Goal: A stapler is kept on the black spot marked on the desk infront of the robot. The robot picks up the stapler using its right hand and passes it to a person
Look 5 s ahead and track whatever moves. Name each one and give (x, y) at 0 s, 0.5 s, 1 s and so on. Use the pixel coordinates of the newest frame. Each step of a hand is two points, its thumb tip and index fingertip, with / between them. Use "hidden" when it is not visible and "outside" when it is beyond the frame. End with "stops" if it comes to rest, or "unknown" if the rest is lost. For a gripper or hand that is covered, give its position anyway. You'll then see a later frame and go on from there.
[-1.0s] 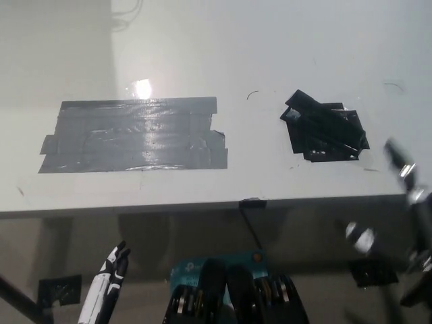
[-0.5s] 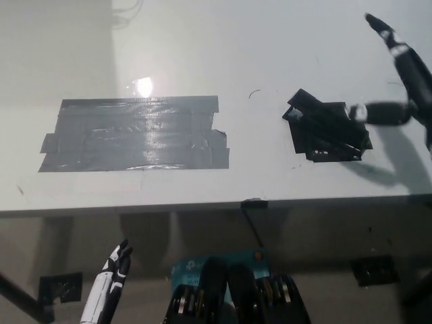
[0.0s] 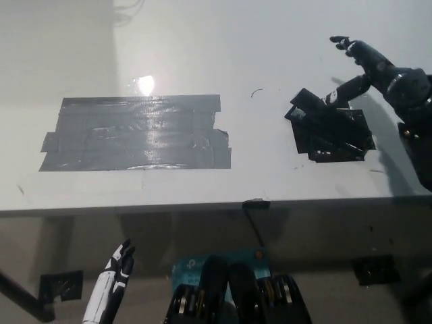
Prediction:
black stapler: (327, 123) (327, 123) (327, 123) (325, 125) (324, 129) (333, 122) (346, 102) (341, 67) (286, 23) (234, 12) (225, 20)
left robot hand: (123, 245)/(130, 239) (124, 240)/(131, 235) (125, 238)/(131, 233) (125, 235)/(131, 229) (126, 229)/(132, 223) (127, 226)/(133, 220) (127, 223)/(134, 217) (128, 223)/(135, 217) (129, 223)/(136, 217) (129, 221)/(136, 216) (130, 218)/(137, 214)
right robot hand: (317, 106)/(330, 38) (307, 121)/(317, 64) (306, 136)/(313, 82) (305, 139)/(308, 93) (302, 129)/(308, 100) (310, 112)/(321, 89) (327, 75)/(336, 65) (323, 39)/(335, 35) outside outside (207, 9)/(219, 0)
human hand: outside outside outside outside outside (245, 17)/(228, 28) (265, 58)/(239, 90) (290, 69)/(275, 115) (294, 66)/(289, 107) (283, 52)/(278, 94) (269, 51)/(262, 93)

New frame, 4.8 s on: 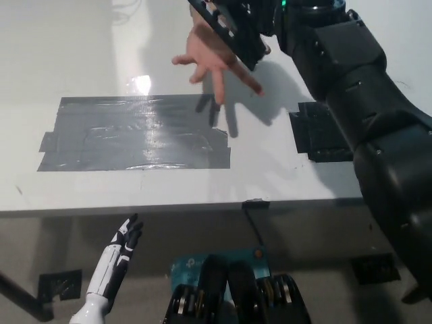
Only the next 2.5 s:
left robot hand: (130, 219)/(136, 214) (130, 218)/(137, 214) (130, 217)/(138, 214) (131, 218)/(138, 214) (131, 221)/(138, 217) (130, 230)/(138, 226)
right robot hand: (211, 3)/(219, 0) (202, 18)/(219, 0) (196, 30)/(219, 0) outside (301, 134)/(322, 66) (317, 236)/(340, 164)

